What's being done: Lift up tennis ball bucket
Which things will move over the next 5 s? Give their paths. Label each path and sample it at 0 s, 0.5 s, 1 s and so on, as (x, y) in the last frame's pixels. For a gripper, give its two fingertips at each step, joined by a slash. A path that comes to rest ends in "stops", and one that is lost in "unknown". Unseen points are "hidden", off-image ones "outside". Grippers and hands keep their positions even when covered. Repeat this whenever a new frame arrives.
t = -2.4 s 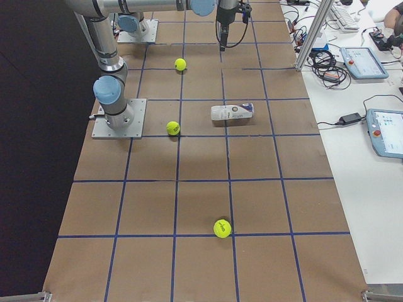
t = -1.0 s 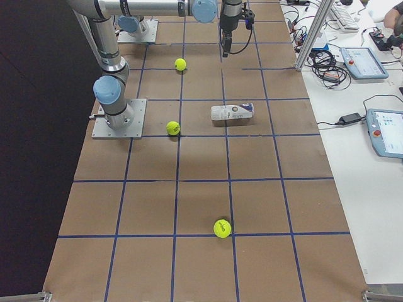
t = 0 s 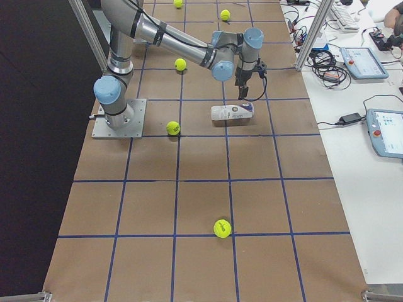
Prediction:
white tennis ball can: (232, 112) (232, 112) (232, 112) (233, 111) (235, 108) (236, 106) (240, 91) (245, 71) (247, 62) stops
robot's right gripper: (237, 86)/(240, 99) (238, 91)/(243, 104) (238, 99)/(243, 112) (235, 103)/(239, 116) (230, 106)/(233, 118) (232, 107)/(235, 114) (239, 83)/(244, 89) (242, 60)/(251, 64) (243, 58)/(253, 58) (242, 62)/(252, 60) (239, 62)/(254, 60)

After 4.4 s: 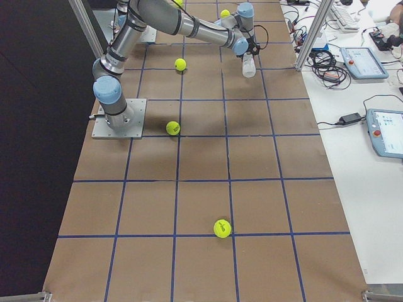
white tennis ball can: (248, 61) (248, 63) (248, 63) (248, 63) (248, 63) (248, 63) (248, 63) (249, 56) (251, 48) (252, 39) (249, 39)
robot's left gripper: outside outside outside (238, 5)/(241, 11) (242, 27)/(246, 30) (245, 41)/(249, 40) (243, 51)/(246, 50) (245, 51)/(247, 51) (250, 36)/(251, 36) (251, 26)/(251, 26) (251, 27)/(251, 27)
robot's right gripper: (242, 61)/(252, 59) (239, 63)/(254, 61) (245, 57)/(260, 55) (257, 53)/(272, 56) (237, 50)/(246, 61) (225, 49)/(228, 62) (226, 48)/(229, 61) (227, 47)/(229, 60) (227, 47)/(227, 60) stops

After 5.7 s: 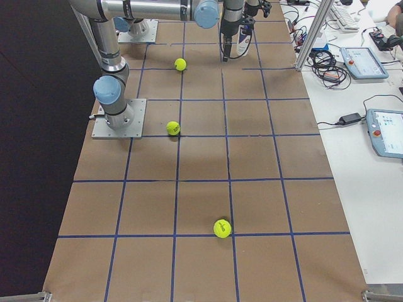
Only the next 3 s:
robot's left gripper: (244, 32)/(244, 33) (245, 25)/(244, 32) (236, 6)/(235, 14) outside/(214, 4) outside outside outside

